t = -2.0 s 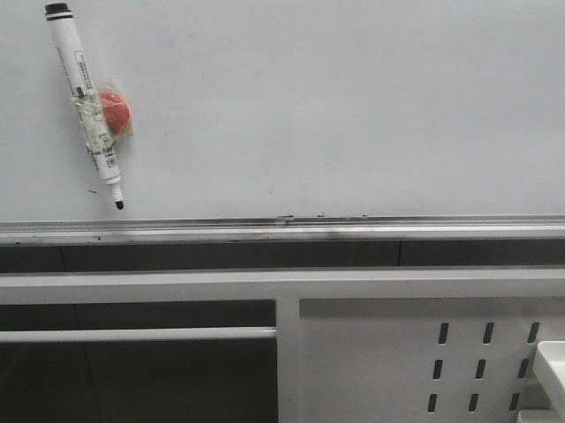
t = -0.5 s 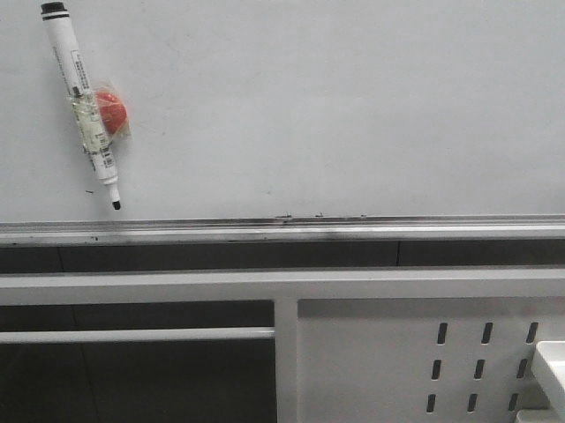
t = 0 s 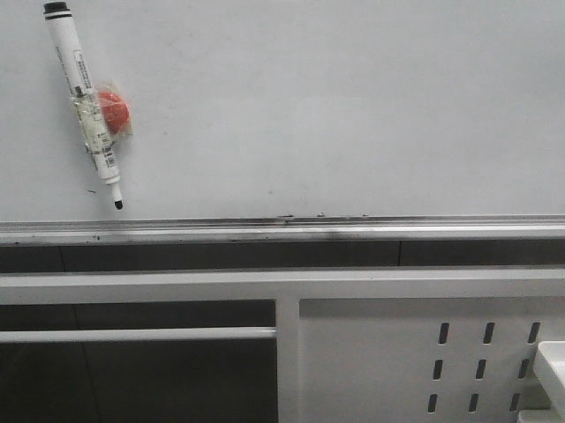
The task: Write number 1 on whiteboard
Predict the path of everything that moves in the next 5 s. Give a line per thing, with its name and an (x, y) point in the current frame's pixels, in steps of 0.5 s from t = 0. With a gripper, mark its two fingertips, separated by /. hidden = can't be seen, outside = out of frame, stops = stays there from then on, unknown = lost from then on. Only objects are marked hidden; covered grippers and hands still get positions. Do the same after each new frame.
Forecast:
white marker with red magnet: (91, 105) (91, 105) (91, 105) (91, 105) (91, 105) (91, 105) (104, 106) (175, 118) (263, 168) (313, 157) (313, 93)
left gripper: outside outside outside (67, 201)/(118, 171) (109, 180)/(100, 160) (137, 158)/(85, 147) (137, 160)/(106, 148) (183, 221)/(204, 180) (243, 241)/(233, 200) (290, 216)/(274, 169) (298, 157)/(277, 110)
right gripper: outside outside outside outside outside outside outside outside (477, 62)/(445, 16) (350, 123)/(322, 86) (338, 104)/(313, 71)

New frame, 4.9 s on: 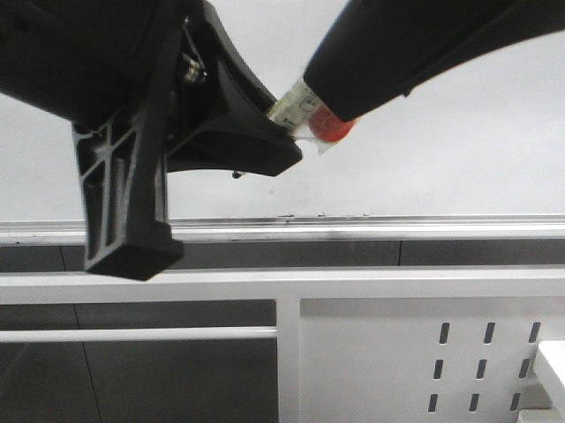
white marker with red magnet: (313, 95) (315, 86) (321, 59) (335, 24) (344, 0) (368, 18) (355, 88) (337, 85) (305, 80) (297, 83) (297, 79)
left gripper: (298, 157)/(277, 109) (298, 159)/(276, 111) (282, 141)/(250, 83) (206, 75)/(178, 34) (145, 23)/(124, 0) outside outside (227, 148)/(182, 86) (282, 164)/(235, 96) (287, 157)/(254, 107) (282, 146)/(257, 108)
right gripper: (335, 111)/(309, 78) (349, 74)/(327, 44) (353, 39)/(335, 12) outside outside outside (376, 69)/(362, 46) (370, 60)/(349, 31) (337, 55)/(312, 23) (328, 56)/(303, 22) (335, 23)/(286, 9)

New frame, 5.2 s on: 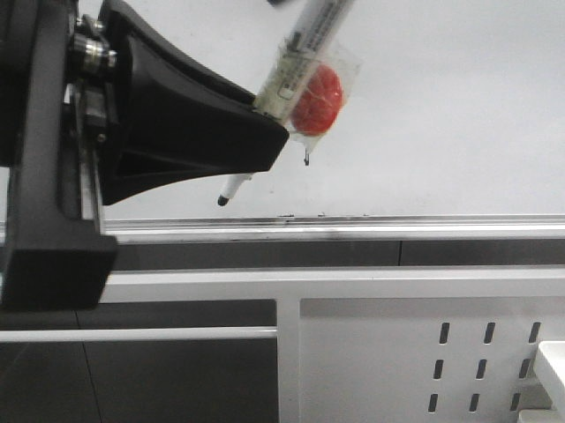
white marker with red magnet: (298, 76) (195, 80) (129, 107) (124, 119) (124, 112) stops
left gripper: (282, 143)/(258, 106) (201, 143)/(190, 121) (148, 178)/(147, 154) (158, 196)/(149, 165) (167, 182)/(136, 151) (166, 176)/(109, 141) (102, 206)/(141, 169) (9, 245)/(76, 154) (93, 215)/(125, 129) outside outside

